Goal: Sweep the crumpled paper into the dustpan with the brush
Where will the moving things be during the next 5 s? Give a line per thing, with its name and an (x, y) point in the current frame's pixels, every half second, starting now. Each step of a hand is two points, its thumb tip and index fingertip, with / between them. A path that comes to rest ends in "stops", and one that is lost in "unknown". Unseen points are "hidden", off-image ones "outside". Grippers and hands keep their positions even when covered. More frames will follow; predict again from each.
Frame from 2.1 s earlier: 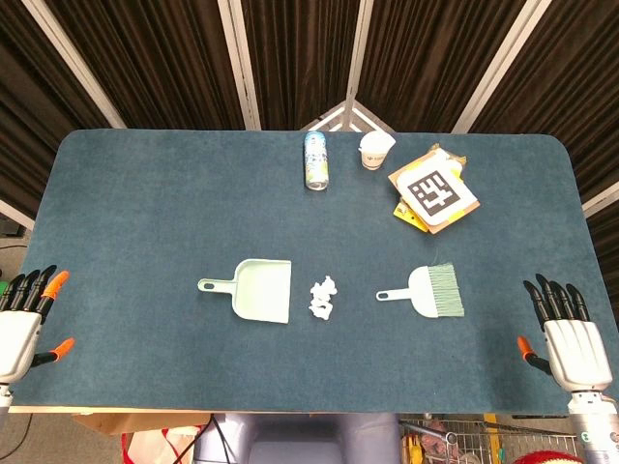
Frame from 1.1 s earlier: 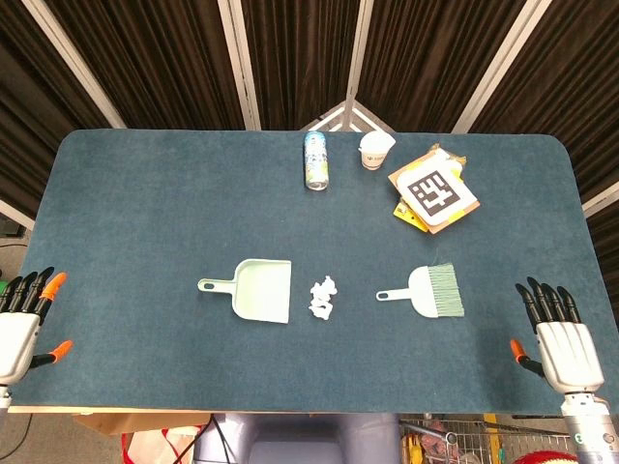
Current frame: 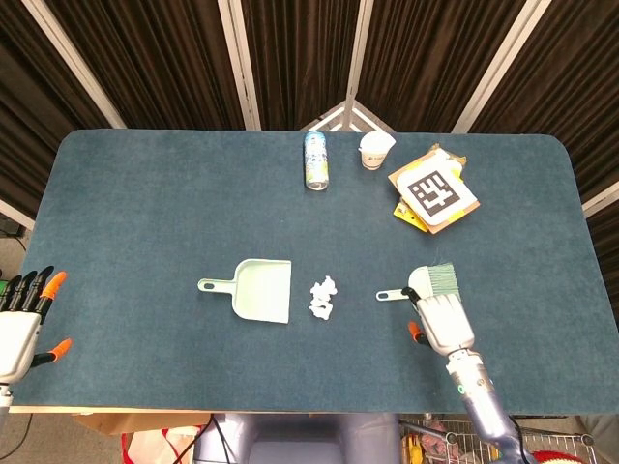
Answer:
small green hand brush: (427, 292) (427, 292) (427, 292) (427, 293) (423, 295) (403, 287) (405, 284) (409, 282) (413, 283) (414, 284) (409, 285)
left hand: (70, 341)/(65, 274) (70, 341)/(66, 273) (71, 340)/(67, 273) (72, 341)/(68, 274) (75, 340)/(72, 273) (96, 329)/(100, 266) (157, 292)/(166, 257) (205, 293)/(215, 268) (217, 291)/(225, 267) (220, 292)/(228, 268) (227, 296)/(236, 272)
right hand: (411, 324)/(404, 290) (399, 314)/(394, 282) (391, 308)/(387, 280) (392, 305)/(388, 280) (390, 305)/(388, 283) (378, 292)/(380, 275) (382, 288)/(383, 270) (388, 284)/(389, 267) (393, 282)/(393, 265) (395, 282)/(395, 265) (389, 287)/(390, 269)

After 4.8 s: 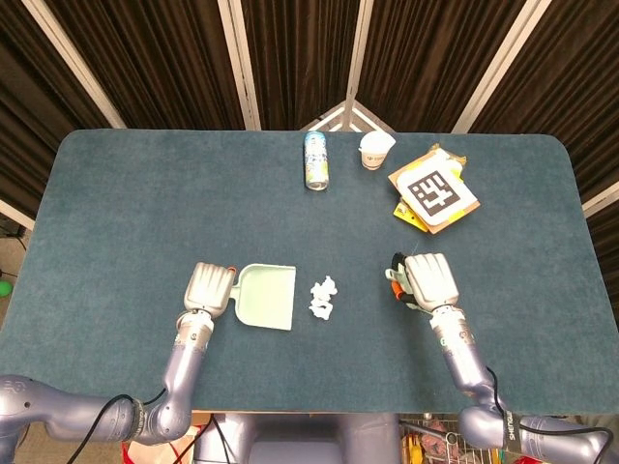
pale green dustpan: (255, 296) (267, 303) (272, 304) (280, 305) (285, 306) (286, 306) (288, 306) stops
small green hand brush: (413, 284) (400, 288) (369, 294) (333, 302) (315, 303) (335, 298) (339, 304) (309, 314) (287, 311) (301, 284) (355, 267)
crumpled white paper: (322, 298) (322, 298) (322, 298) hidden (293, 315) (292, 315) (294, 316) (292, 317) hidden (291, 313) (291, 313)
left hand: (223, 295)/(232, 271) (234, 300)/(244, 276) (240, 301)/(249, 277) (248, 302)/(258, 277) (254, 303)/(263, 279) (254, 303)/(263, 279) (256, 303)/(264, 280) (259, 305)/(267, 281) (259, 306)/(268, 279) (251, 304)/(260, 265) (225, 297)/(232, 245)
right hand: (394, 283)/(395, 266) (380, 295)/(380, 276) (349, 300)/(350, 281) (317, 308)/(317, 289) (297, 307)/(296, 287) (316, 301)/(317, 281) (325, 305)/(326, 287) (298, 313)/(299, 294) (280, 309)/(281, 289) (299, 288)/(301, 268) (351, 271)/(352, 252)

